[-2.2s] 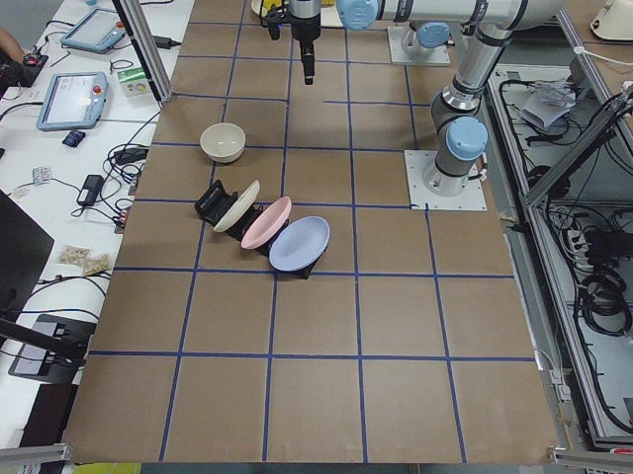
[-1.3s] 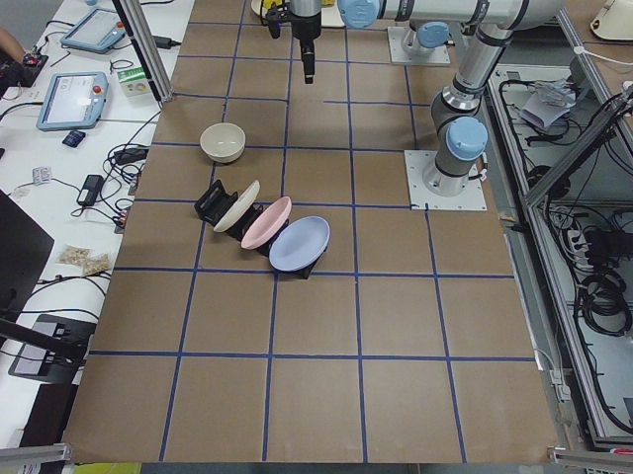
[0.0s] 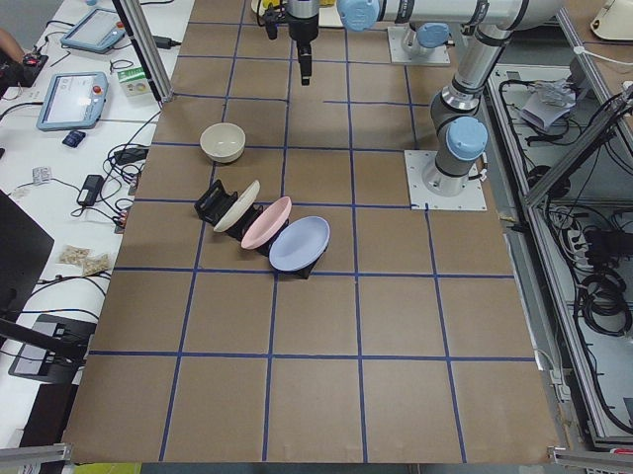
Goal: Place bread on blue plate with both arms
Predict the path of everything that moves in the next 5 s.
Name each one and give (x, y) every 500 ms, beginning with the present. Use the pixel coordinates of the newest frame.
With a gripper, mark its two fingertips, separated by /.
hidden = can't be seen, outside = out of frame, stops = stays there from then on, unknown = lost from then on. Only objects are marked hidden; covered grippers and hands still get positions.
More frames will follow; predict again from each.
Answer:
robot's left gripper: (306, 86)/(303, 66) (299, 100)/(293, 80) (300, 129)/(288, 108) (306, 165)/(292, 141) (308, 203)/(293, 177) (314, 248)/(302, 219) (299, 269)/(290, 239) (293, 272)/(284, 242) (299, 273)/(289, 244) (306, 272)/(295, 244) (305, 268)/(297, 249)
robot's right gripper: outside outside outside outside outside outside outside outside (320, 2)/outside stops

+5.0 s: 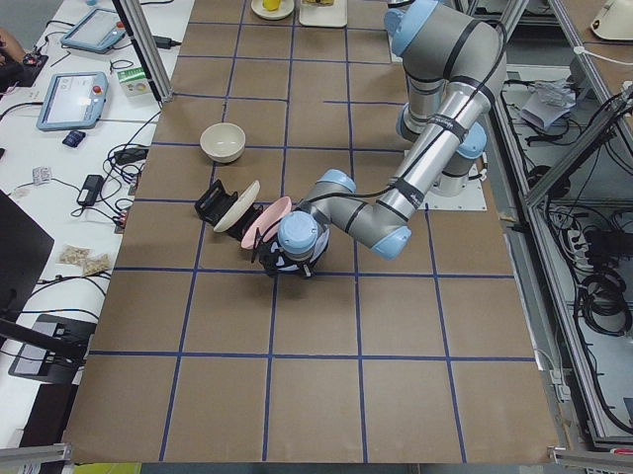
blue plate: (300, 244) (301, 242) (307, 233) (321, 214) (309, 179) (285, 135) (265, 97) (268, 87) (274, 87) stops
yellow bread: (318, 1) (318, 1) (318, 1) hidden hidden hidden hidden (300, 0) (298, 4) (295, 9) (294, 16)
robot's left gripper: (304, 268)/(297, 249) (301, 261)/(300, 258) (300, 255)/(300, 253) (318, 233)/(318, 232) (314, 196)/(313, 195) (278, 141)/(277, 140) (265, 111)/(264, 110) (268, 100)/(268, 99) (279, 96)/(278, 95) (279, 99)/(278, 97) (279, 107)/(272, 91)
robot's right gripper: (318, 6)/outside (317, 6)/outside outside outside outside outside outside (287, 1)/(288, 0) (293, 11)/(293, 10) (292, 18)/(293, 17) (295, 24)/(295, 22)

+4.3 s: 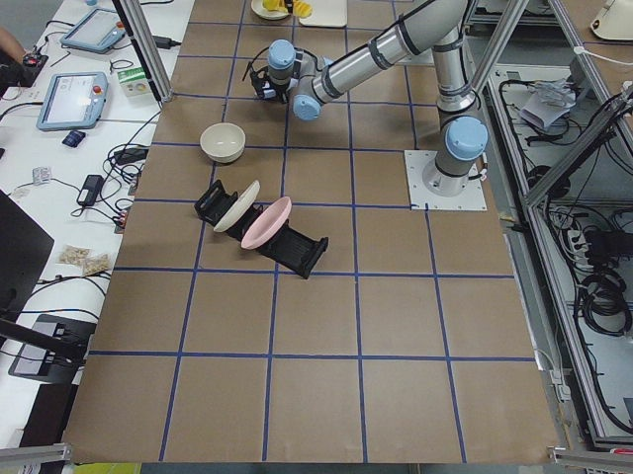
yellow bread: (296, 7) (295, 14) (293, 20) (289, 41) (285, 64) (284, 76) (283, 79) stops
robot's left gripper: (279, 97)/(279, 96) (280, 102)/(276, 94) (273, 117)/(262, 97) (269, 126)/(259, 106) (274, 123)/(267, 103) (283, 106)/(277, 86) (296, 101)/(293, 82) (302, 99)/(300, 79) stops
robot's right gripper: (292, 17)/(293, 15) (293, 21)/(294, 20) (292, 30)/(293, 28) (283, 52)/(283, 51) (281, 81)/(282, 80) (282, 84)/(282, 82) (284, 87)/(285, 82) (275, 79)/(277, 68) (267, 41)/(270, 29) outside outside

